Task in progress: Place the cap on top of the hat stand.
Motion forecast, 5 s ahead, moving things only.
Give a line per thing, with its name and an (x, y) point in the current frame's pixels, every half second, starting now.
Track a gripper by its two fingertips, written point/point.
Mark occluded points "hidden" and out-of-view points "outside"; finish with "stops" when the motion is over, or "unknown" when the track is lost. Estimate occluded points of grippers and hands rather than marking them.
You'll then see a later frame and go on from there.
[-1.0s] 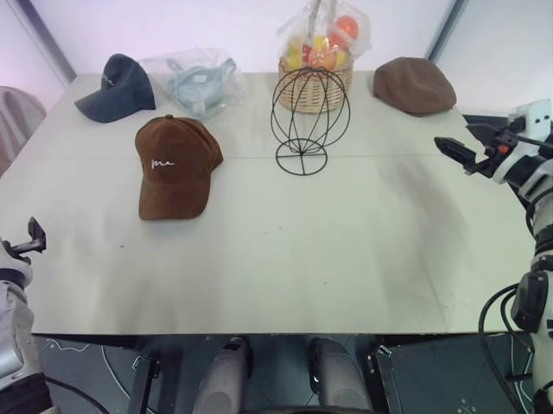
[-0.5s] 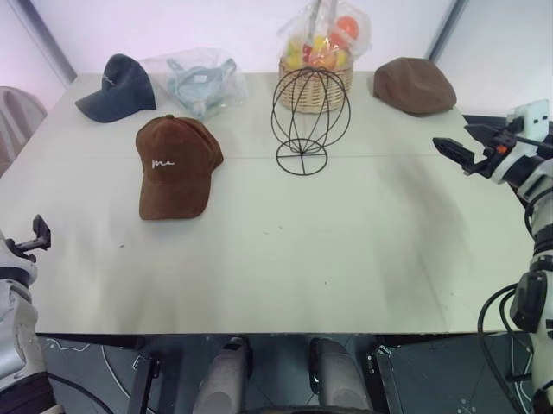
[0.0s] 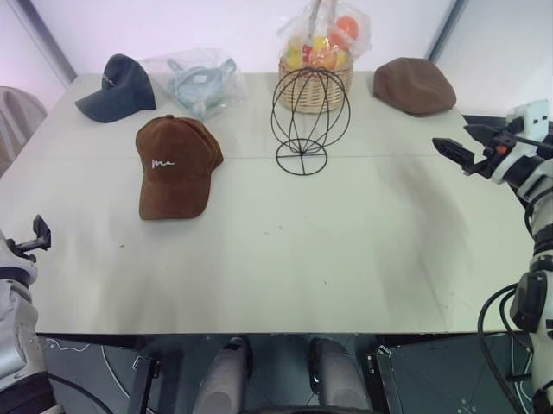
brown baseball cap with white lettering: (176, 166) (174, 166) (172, 166) (168, 166) (172, 166) (185, 162) (189, 158) (201, 133) (266, 32) (316, 49) (321, 82)
left gripper: (0, 220)/(38, 215) (14, 199)/(44, 212) (28, 178)/(49, 210) (92, 192)/(106, 225) (141, 203)/(149, 229) (160, 191)/(165, 213) (174, 182)/(173, 189) (189, 155)/(188, 160) (247, 56)/(245, 62) (300, 80)/(298, 85) (312, 113)/(310, 118)
right gripper: (463, 127)/(432, 139) (433, 131)/(414, 152) (403, 135)/(396, 166) (388, 131)/(384, 164) (383, 126)/(379, 159) (383, 125)/(380, 158) (383, 122)/(376, 154) (394, 114)/(386, 147) (452, 87)/(439, 116) (484, 81)/(469, 108) (481, 88)/(465, 115)

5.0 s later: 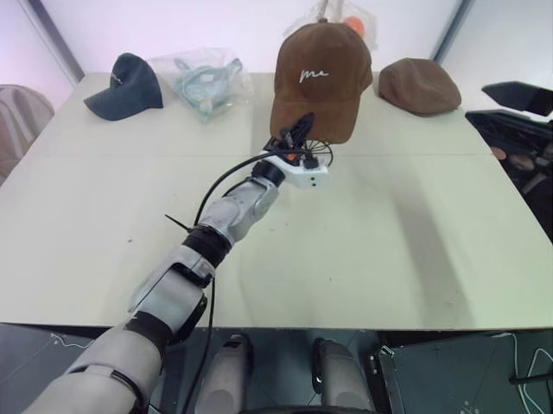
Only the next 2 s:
brown baseball cap with white lettering: (321, 82) (321, 116) stops
left gripper: (312, 113)/(310, 118) (316, 144)/(314, 149) (315, 144)/(314, 149) (318, 148)/(316, 154) (313, 142)/(314, 173)
right gripper: (481, 88)/(465, 115) (478, 90)/(461, 115) (467, 103)/(453, 129) (462, 120)/(448, 146) (462, 117)/(448, 144)

